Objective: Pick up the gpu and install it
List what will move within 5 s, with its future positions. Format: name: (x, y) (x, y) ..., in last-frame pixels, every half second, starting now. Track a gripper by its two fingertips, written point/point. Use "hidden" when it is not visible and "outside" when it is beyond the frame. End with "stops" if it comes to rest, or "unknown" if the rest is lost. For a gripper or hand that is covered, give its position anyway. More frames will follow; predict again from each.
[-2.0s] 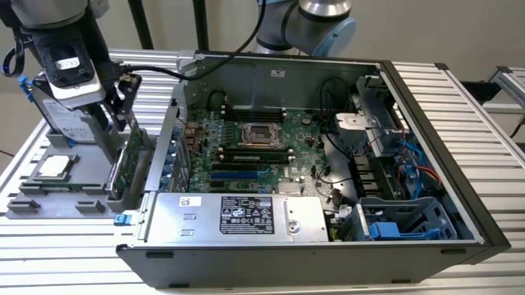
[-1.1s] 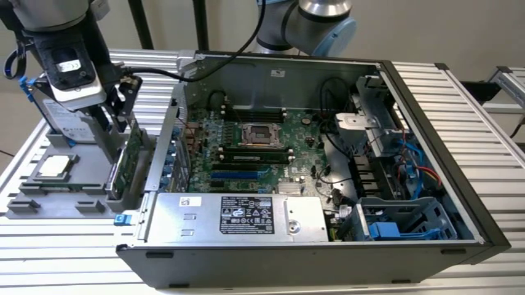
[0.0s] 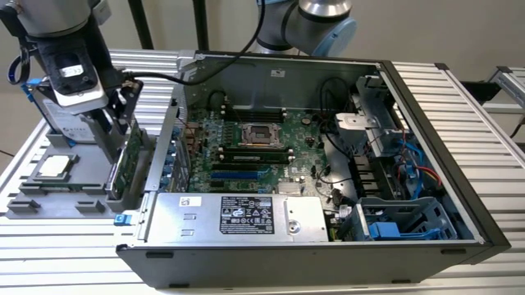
gripper: (119, 131)/(119, 131) (120, 132)/(120, 132) (121, 133)/(121, 133) (121, 134)/(121, 134) (122, 135)/(122, 135) (122, 137)/(122, 137) (123, 138)/(123, 138) (122, 139)/(122, 139) (122, 142)/(122, 142) (121, 144)/(121, 144) (122, 146)/(122, 146)

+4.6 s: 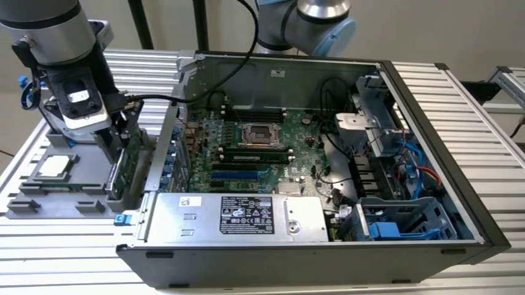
gripper: (121, 144)/(121, 144) (122, 146)/(122, 146) (123, 149)/(123, 149) (124, 151)/(124, 151) (124, 153)/(124, 153) (125, 156)/(125, 156) (126, 158)/(126, 158) stops

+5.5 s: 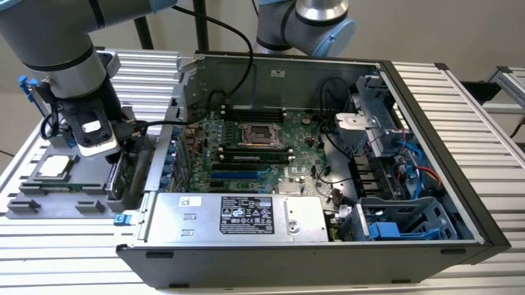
gripper: (148, 158)/(101, 156) (127, 161)/(127, 161) (127, 161)/(127, 161) (127, 161)/(127, 161) (127, 161)/(127, 161) (127, 161)/(127, 161) (127, 161)/(127, 161) (126, 158)/(126, 158) (125, 156)/(125, 156) (124, 154)/(124, 154) (123, 152)/(123, 152)

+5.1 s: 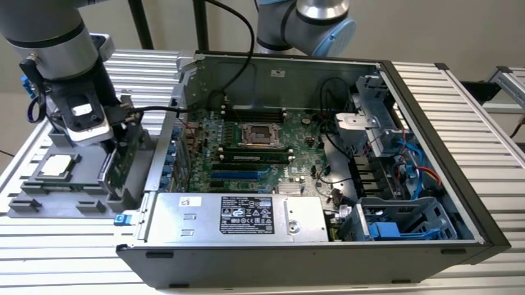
green graphics card: (120, 153) (118, 152) (117, 150) (116, 148) (115, 147) (114, 144) (113, 142) (112, 140) (110, 137) (109, 135) (108, 132)
gripper: (122, 152)/(122, 152) (121, 149)/(121, 149) (120, 147)/(120, 147) (119, 145)/(119, 145) (118, 143)/(118, 143) (117, 141)/(117, 141) (116, 138)/(116, 138) (115, 136)/(115, 136) (113, 133)/(113, 133) (112, 130)/(112, 130) (110, 127)/(110, 127)

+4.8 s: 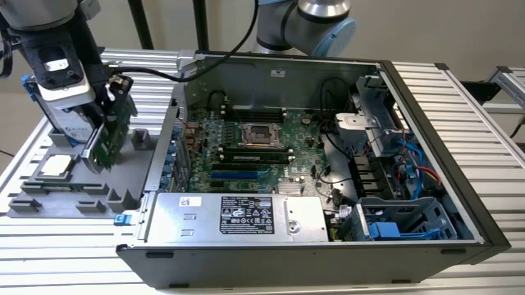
green graphics card: (108, 133) (107, 130) (105, 127) (104, 124) (102, 120) (101, 116) (99, 113) (97, 109) (95, 106) (94, 103) (93, 100)
gripper: (111, 128)/(111, 128) (109, 125)/(109, 125) (108, 122)/(108, 122) (106, 119)/(106, 119) (105, 116)/(105, 116) (103, 113)/(103, 113) (101, 109)/(101, 109) (100, 106)/(100, 106) (98, 102)/(98, 102) (96, 99)/(96, 99) (95, 95)/(95, 95)

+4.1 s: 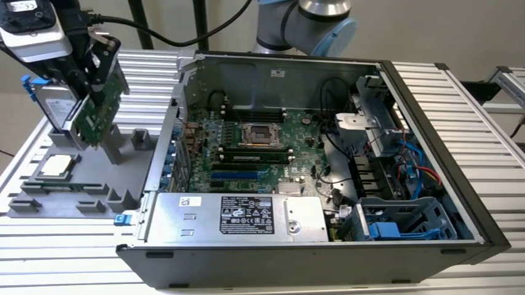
green graphics card: (95, 105) (94, 102) (93, 99) (91, 96) (90, 94) (90, 93) (94, 93) (104, 94) (107, 94) (110, 93) (112, 92)
gripper: (98, 102)/(98, 102) (96, 98)/(96, 98) (94, 95)/(94, 95) (93, 92)/(93, 92) (91, 89)/(91, 89) (91, 87)/(91, 87) (95, 87)/(95, 87) (105, 88)/(105, 88) (115, 88)/(115, 88) (115, 87)/(115, 87) (113, 83)/(113, 83)

